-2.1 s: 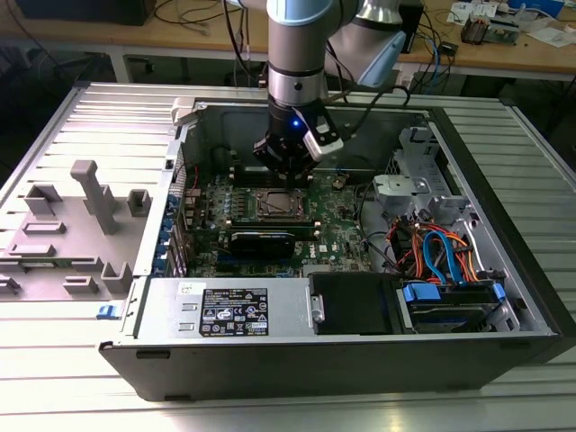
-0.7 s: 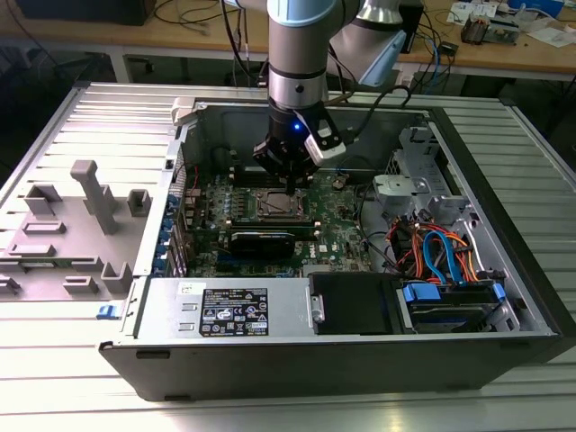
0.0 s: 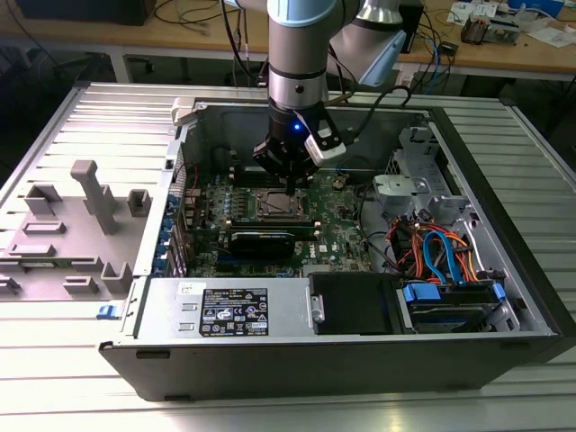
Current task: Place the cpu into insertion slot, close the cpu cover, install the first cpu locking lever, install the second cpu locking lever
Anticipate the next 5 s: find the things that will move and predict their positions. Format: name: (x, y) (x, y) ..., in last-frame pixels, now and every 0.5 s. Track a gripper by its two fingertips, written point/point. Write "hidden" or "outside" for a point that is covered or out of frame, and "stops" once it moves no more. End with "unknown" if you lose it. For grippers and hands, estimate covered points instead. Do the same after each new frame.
gripper: (290, 192)/(290, 192) (290, 192)/(290, 192) (290, 192)/(290, 192) (290, 195)/(290, 195) (291, 199)/(290, 199) (291, 197)/(290, 197) (291, 194)/(291, 194) (291, 197)/(291, 197) (292, 205)/(292, 205) (288, 208)/(288, 208) (286, 209)/(286, 209)

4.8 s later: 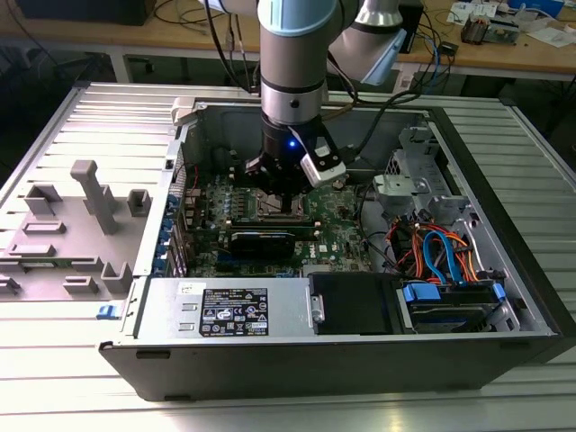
gripper: (286, 209)/(286, 209) (286, 209)/(285, 209) (285, 209)/(285, 209) (285, 209)/(285, 209) (285, 209)/(285, 209) (285, 210)/(284, 210) (278, 210)/(277, 210) (277, 209)/(276, 209) (275, 208)/(274, 208) (268, 206)/(268, 206) (266, 209)/(266, 209)

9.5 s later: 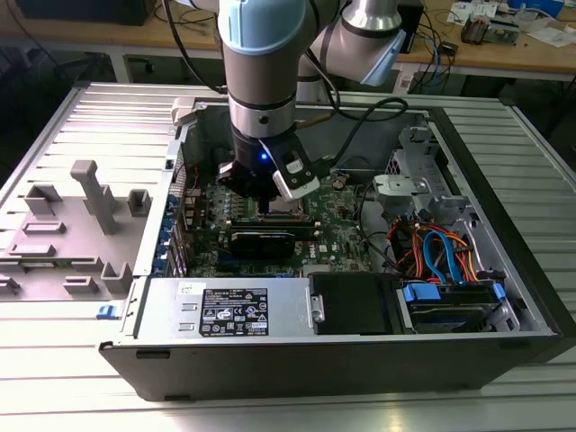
gripper: (265, 208)/(264, 208) (264, 209)/(264, 209) (264, 210)/(263, 210) (263, 211)/(263, 211) (262, 212)/(261, 212) (260, 213)/(259, 213) (259, 215)/(259, 215) (258, 216)/(258, 216) stops

